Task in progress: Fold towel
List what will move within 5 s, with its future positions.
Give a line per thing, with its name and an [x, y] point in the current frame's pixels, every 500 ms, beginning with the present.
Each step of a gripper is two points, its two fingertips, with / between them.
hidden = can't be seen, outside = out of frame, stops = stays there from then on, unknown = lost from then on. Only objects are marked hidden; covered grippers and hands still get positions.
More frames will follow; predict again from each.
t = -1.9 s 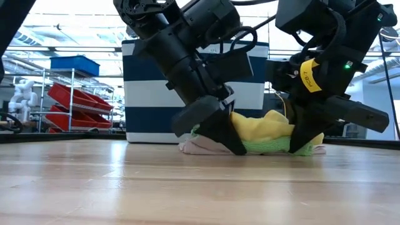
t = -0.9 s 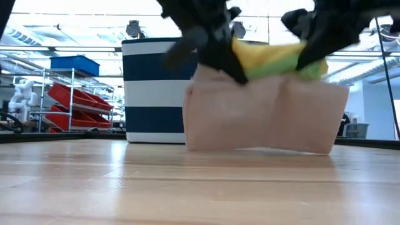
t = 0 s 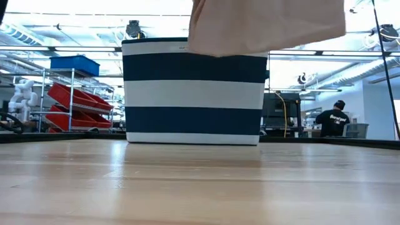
yellow towel: hidden hidden hidden hidden [220, 4] [211, 24] hidden hidden hidden hidden hidden
green towel: hidden hidden hidden [230, 2] [225, 13] [215, 30] hidden hidden hidden hidden hidden
pink towel: [266, 15] [251, 2] [238, 2] [220, 27] [214, 39] [201, 37] hidden hidden hidden hidden hidden
robot's left gripper: outside outside outside [209, 1]/[209, 2] [206, 16]/[206, 17] [196, 32]/[196, 32] [190, 47]/[189, 47] [188, 71]/[187, 71] [190, 73]/[189, 73] [187, 81]/[185, 82] [187, 78]/[186, 81]
robot's right gripper: outside outside outside outside [229, 11]/[229, 11] [218, 34]/[218, 34] [212, 46]/[212, 46] [215, 67]/[215, 67] [217, 73]/[216, 73] [220, 77]/[217, 72] [221, 77]/[219, 73]

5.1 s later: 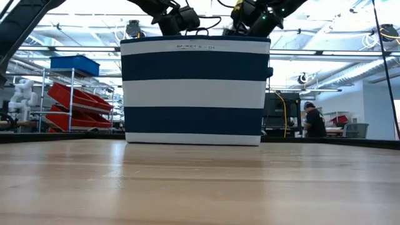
robot's left gripper: [188, 79]/[186, 81] [201, 66]/[200, 71] [205, 9]/[205, 10] outside outside outside [138, 14]/[132, 8] [128, 42]/[124, 38] [119, 59]/[118, 55] stops
robot's right gripper: [224, 79]/[221, 75] [227, 70]/[225, 67] outside outside outside outside outside [335, 6]/[320, 12] [340, 15]/[326, 19] [328, 27]/[317, 31] [318, 40]/[310, 45]

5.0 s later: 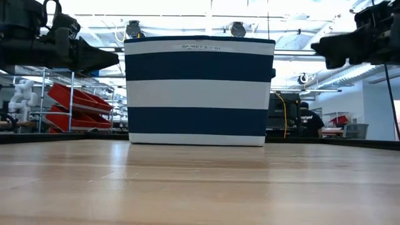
robot's right gripper: [318, 40]/[310, 45] [317, 56]/[309, 60] [313, 59]/[307, 64] stops

